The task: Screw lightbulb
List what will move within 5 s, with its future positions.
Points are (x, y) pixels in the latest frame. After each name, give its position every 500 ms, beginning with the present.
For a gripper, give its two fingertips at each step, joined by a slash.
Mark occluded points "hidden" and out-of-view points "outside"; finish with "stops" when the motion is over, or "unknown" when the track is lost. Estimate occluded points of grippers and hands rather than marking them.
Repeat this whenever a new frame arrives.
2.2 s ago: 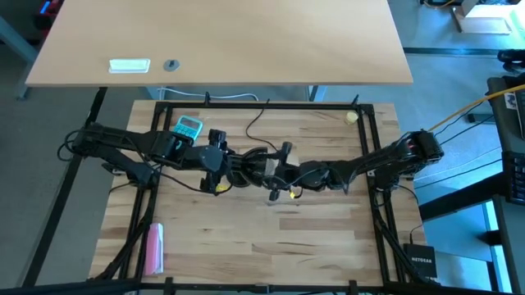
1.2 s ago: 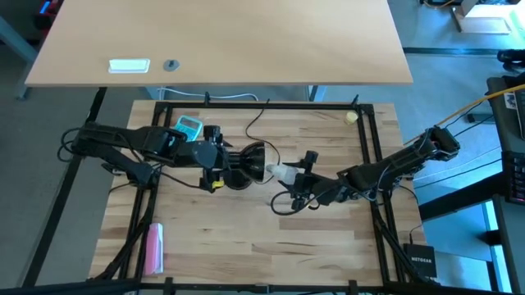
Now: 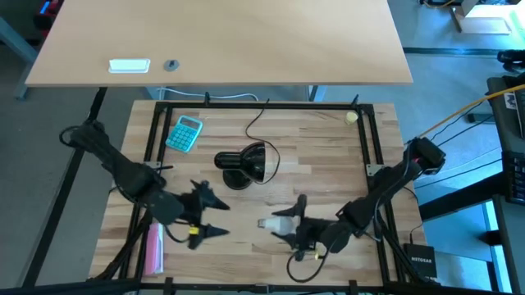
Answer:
white lightbulb: (276, 225) (272, 228) (272, 226) (274, 224) (273, 224) (272, 225) (272, 225) (273, 221) (283, 194) (293, 167) (293, 152)
robot's left gripper: (231, 209)/(231, 231) (259, 216)/(261, 235) (261, 218)/(262, 229) (261, 220)/(262, 226) (260, 220)/(260, 226) (260, 220)/(261, 226) (260, 221)/(261, 226) (259, 215)/(259, 228) (229, 168)/(229, 188) (220, 141)/(223, 160) (232, 147)/(231, 166)
robot's right gripper: (271, 232)/(272, 215) (266, 235)/(268, 217) (266, 233)/(268, 215) (264, 232)/(266, 212) (276, 228)/(278, 217) (274, 229)/(275, 225) (274, 229)/(274, 226) (275, 226)/(277, 218) (289, 204)/(295, 188) (293, 175)/(298, 158) (290, 162)/(295, 144)

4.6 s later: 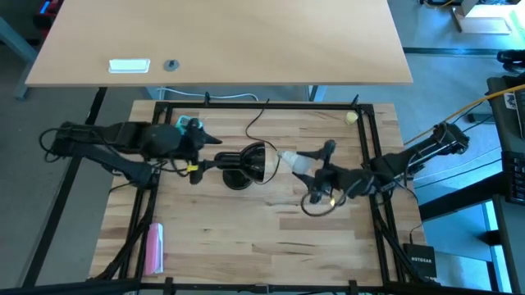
white lightbulb: (295, 161) (293, 152) (293, 151) (295, 151) (294, 153) (287, 162) (275, 169) (262, 173) (255, 175) stops
robot's left gripper: (223, 143)/(225, 161) (232, 146)/(231, 165) (234, 141)/(235, 161) (232, 135)/(233, 162) (233, 146)/(232, 172) (231, 153)/(230, 169) (227, 150)/(222, 164) (228, 148)/(224, 164) (227, 143)/(224, 158) (229, 143)/(224, 158) (230, 150)/(222, 162)
robot's right gripper: (293, 172)/(297, 154) (290, 162)/(295, 144) (291, 161)/(295, 144) (292, 160)/(296, 143) (293, 161)/(297, 144) (288, 171)/(291, 153) (276, 180)/(279, 163) (257, 181)/(260, 165) (253, 186)/(255, 169) stops

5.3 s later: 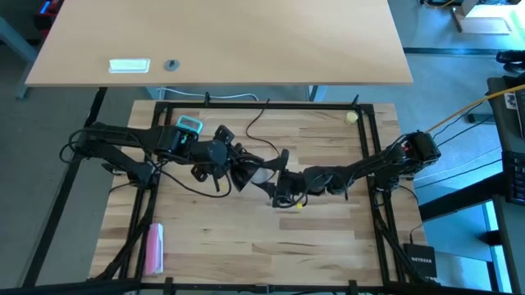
white lightbulb: (256, 173) (258, 170) (253, 168) (251, 167) (249, 166) (249, 166) hidden hidden hidden hidden (288, 161)
robot's right gripper: (252, 179)/(254, 163) (249, 174)/(253, 159) (242, 173)/(247, 157) (240, 167)/(243, 152) (241, 166)/(241, 158) (241, 163)/(242, 152) (243, 159)/(245, 147) (240, 166)/(243, 151) (239, 169)/(243, 152) (254, 170)/(258, 153) (274, 163)/(279, 147)

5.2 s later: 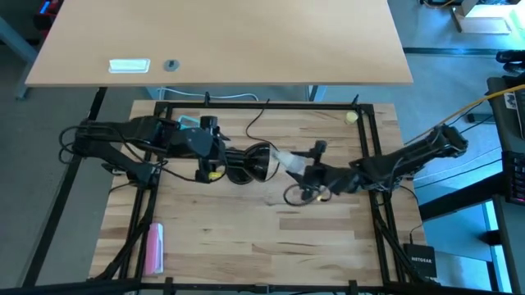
white lightbulb: (288, 161) (284, 186) (280, 212) (277, 232) (276, 227) (275, 226) (275, 222) (278, 205) (285, 170) (301, 120) (286, 116)
robot's left gripper: (229, 141)/(227, 161) (222, 166)/(221, 186) (236, 216)/(238, 233) (262, 220)/(265, 234) (266, 218)/(268, 230) (266, 221)/(268, 229) (266, 221)/(267, 227) (267, 216)/(267, 219) (266, 217)/(267, 217) (264, 206)/(266, 216) (256, 205)/(259, 218)
robot's right gripper: (286, 170)/(291, 153) (301, 215)/(301, 197) (284, 240)/(281, 222) (277, 238)/(275, 219) (276, 237)/(275, 219) (276, 238)/(275, 219) (281, 238)/(280, 215) (296, 227)/(295, 205) (289, 214)/(291, 194) (291, 199)/(298, 180) (289, 169)/(299, 156)

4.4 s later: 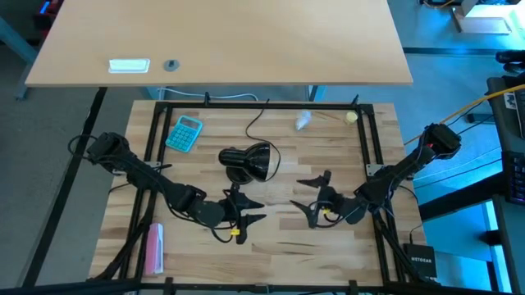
white lightbulb: (303, 120) (287, 116) (281, 117) (289, 116) (297, 116) (287, 116) stops
black desk lamp: (245, 163) (245, 163) (245, 163) (245, 163) (247, 160) (245, 157) (245, 151) stops
robot's left gripper: (264, 207)/(266, 215) (258, 205)/(261, 219) (227, 180)/(233, 193) (221, 152)/(227, 163) (230, 138)/(234, 150) (235, 137)/(238, 150) (242, 138)/(244, 147) (242, 140)/(242, 143) (242, 140)/(242, 149) (231, 140)/(233, 152) (228, 142)/(230, 154)
robot's right gripper: (290, 201)/(297, 182) (290, 173)/(300, 159) (275, 175)/(281, 160) (255, 173)/(259, 158) (244, 169)/(249, 155) (242, 170)/(247, 156) (243, 170)/(248, 157) (244, 170)/(248, 159) (244, 169)/(248, 158) (260, 163)/(265, 151) (289, 145)/(296, 133)

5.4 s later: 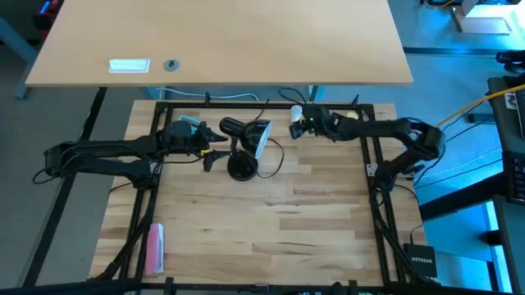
white lightbulb: (296, 116) (290, 116) (284, 116) (285, 116) (284, 133) (276, 179) (267, 187) (262, 193) (259, 191) stops
robot's left gripper: (228, 141)/(230, 153) (228, 140)/(230, 153) (228, 141)/(230, 153) (228, 141)/(230, 153) (218, 150)/(219, 163) (226, 187)/(226, 200) (257, 195)/(256, 210) (266, 189)/(268, 205) (267, 184)/(269, 200) (268, 185)/(269, 197) (269, 191)/(269, 199)
robot's right gripper: (292, 123)/(303, 118) (289, 122)/(300, 119) (283, 124)/(293, 119) (288, 124)/(292, 122) (297, 133)/(300, 130) (286, 186)/(287, 181) (271, 197)/(271, 192) (267, 204)/(267, 198) (265, 201)/(266, 195) (261, 202)/(261, 196) (261, 205)/(262, 193)

